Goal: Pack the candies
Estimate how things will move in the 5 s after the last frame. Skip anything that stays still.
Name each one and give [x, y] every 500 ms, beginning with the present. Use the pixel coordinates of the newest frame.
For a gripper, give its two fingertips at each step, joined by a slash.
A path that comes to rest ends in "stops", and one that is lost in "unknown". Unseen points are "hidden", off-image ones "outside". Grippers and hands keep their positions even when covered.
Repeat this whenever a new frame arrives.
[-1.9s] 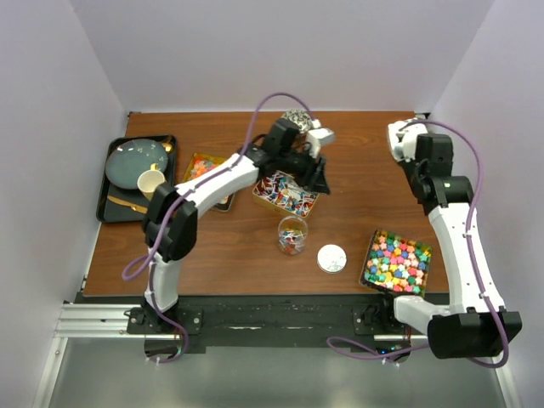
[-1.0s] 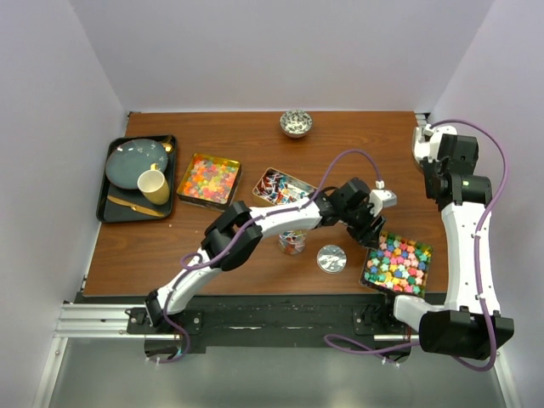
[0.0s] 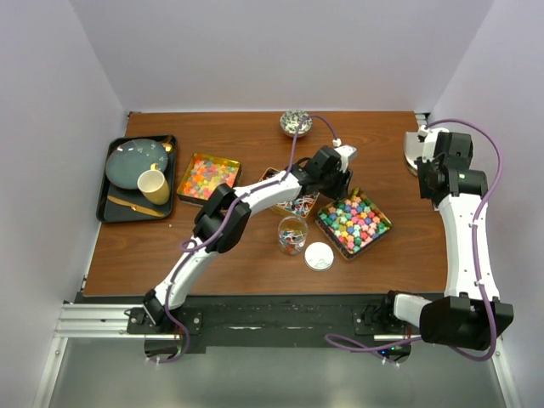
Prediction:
tin of star candies: [354, 224] [341, 211] [328, 199] [326, 198] [326, 198] [326, 198] [326, 199] [326, 199] [322, 198] [319, 197] [316, 196]
tin of lollipops: [287, 193] [278, 192] [269, 191] [267, 192] [268, 191] [269, 190] [269, 190] [268, 190] [267, 189] stops
metal scoop: [416, 157] [396, 162] [376, 166] [349, 180] [349, 184] [358, 182] [356, 183] [354, 185] [347, 189] [338, 192] [329, 193]
robot's left gripper: [336, 191]/[345, 195] [306, 179]/[315, 182] [304, 174]/[315, 179] [288, 177]/[290, 177] [260, 187]/[264, 188] [252, 222]/[257, 223] [256, 230]/[261, 233] [263, 232]/[267, 235] [268, 232]/[272, 235] [273, 228]/[277, 232] [273, 228]/[277, 231]
robot's right gripper: [428, 190]/[435, 189] [421, 191]/[427, 190] [398, 193]/[402, 190] [374, 193]/[376, 188] [384, 173]/[383, 168] [388, 166]/[386, 160] [381, 164]/[378, 160] [378, 174]/[376, 169] [376, 182]/[374, 177] [362, 186]/[360, 181] [352, 195]/[352, 190]

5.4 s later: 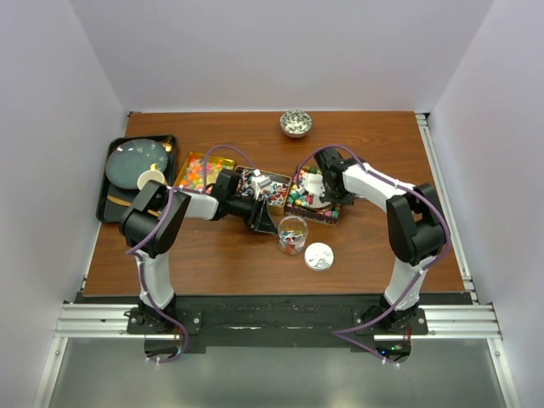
metal scoop: [322, 195] [318, 193] [312, 190] [310, 191] [312, 194] [316, 199] [317, 204] [319, 207] [320, 205] [321, 205] [313, 185]
robot's left gripper: [273, 228]/[277, 231] [270, 228]/[274, 232] [266, 229]/[270, 233] [264, 230]/[268, 234] [262, 228]/[267, 232] [259, 223]/[264, 227] [259, 221]/[265, 225] stops
robot's right gripper: [349, 202]/[349, 197] [346, 210]/[348, 206] [340, 211]/[343, 207] [336, 220]/[339, 216] [347, 212]/[349, 207] [358, 200]/[358, 195] [358, 194]/[357, 189] [357, 192]/[355, 187] [357, 185]/[354, 180] [355, 183]/[352, 178] [350, 160]/[349, 154]

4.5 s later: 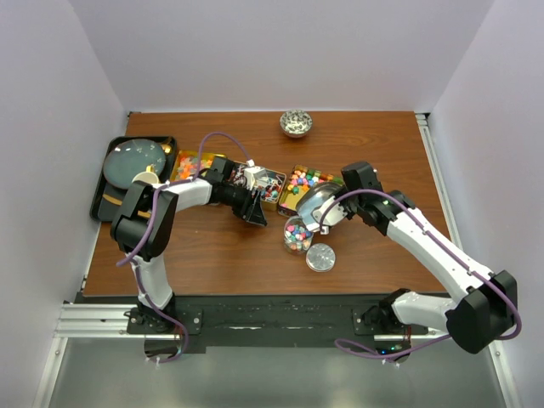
metal scoop: [321, 205] [313, 185] [324, 180] [336, 179] [334, 179] [325, 181] [316, 183] [311, 185] [307, 189] [307, 192] [311, 193]
robot's right gripper: [356, 183]/[352, 178] [350, 160]/[349, 154] [370, 188]/[370, 183] [374, 178]/[374, 173] [370, 175]/[369, 169] [359, 173]/[358, 167] [350, 184]/[350, 179] [342, 193]/[343, 188] [335, 195]/[336, 190] [335, 202]/[336, 197] [335, 206]/[337, 202]

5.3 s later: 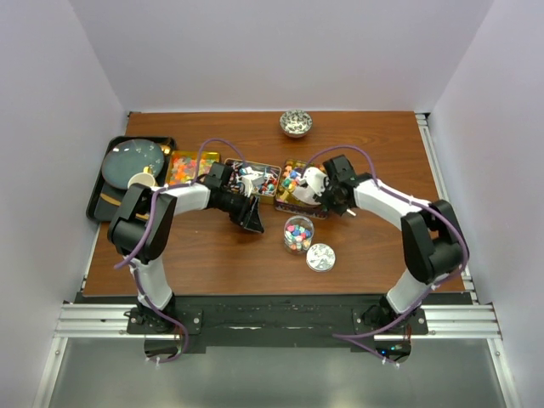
metal scoop: [311, 193] [306, 194] [321, 210] [326, 209] [327, 205] [326, 203] [346, 161] [374, 177] [376, 189] stops
robot's left gripper: [258, 227]/[263, 231] [257, 228]/[263, 231] [258, 228]/[264, 231] [259, 227]/[265, 231] [260, 226]/[266, 230] [262, 225]/[267, 229] [254, 206]/[264, 211] [243, 211]/[256, 221] [255, 237]/[266, 257] [260, 229]/[272, 249] [251, 222]/[265, 239]
robot's right gripper: [334, 209]/[337, 205] [335, 213]/[337, 208] [361, 216]/[361, 210] [369, 204]/[368, 199] [368, 192]/[366, 187] [367, 187]/[364, 181] [381, 175]/[383, 169] [393, 209]/[398, 206] [389, 213]/[395, 211] [373, 210]/[395, 195] [342, 260]/[340, 231]

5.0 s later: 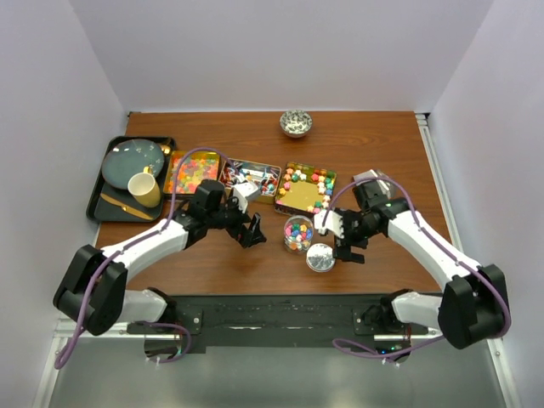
clear jar: [298, 235] [294, 235] [287, 237] [286, 237] [286, 237] [290, 236] [295, 237] [300, 237] stops
round silver lid: [320, 258] [320, 258] [320, 258] [324, 254] [335, 212] [331, 204] [319, 216] [309, 227] stops
robot's left gripper: [251, 222]/[265, 239] [244, 219]/[259, 235] [243, 219]/[258, 234] [253, 231]/[265, 249] [263, 237]/[275, 258] [280, 233]/[287, 255] [293, 234]/[298, 256] [299, 230]/[305, 255] stops
robot's right gripper: [342, 260]/[340, 231] [329, 270]/[318, 243] [326, 270]/[315, 244] [328, 265]/[322, 241] [335, 223]/[341, 198] [330, 215]/[338, 192] [314, 234]/[315, 208] [313, 240]/[312, 216] [314, 240]/[314, 215] [309, 241]/[308, 216] [310, 244]/[310, 215]

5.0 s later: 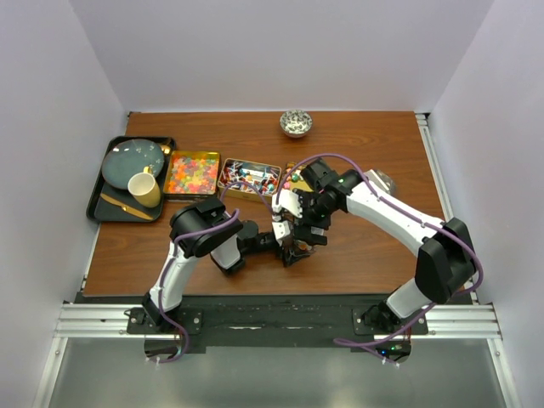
robot's right gripper: [310, 244]/[310, 215] [329, 237]/[333, 210] [305, 231]/[305, 207] [309, 232]/[308, 216] [315, 239]/[314, 219] [324, 241]/[324, 220] [303, 233]/[302, 212] [301, 237]/[299, 215] [316, 243]/[313, 220] [321, 241]/[319, 217] [306, 240]/[298, 213]

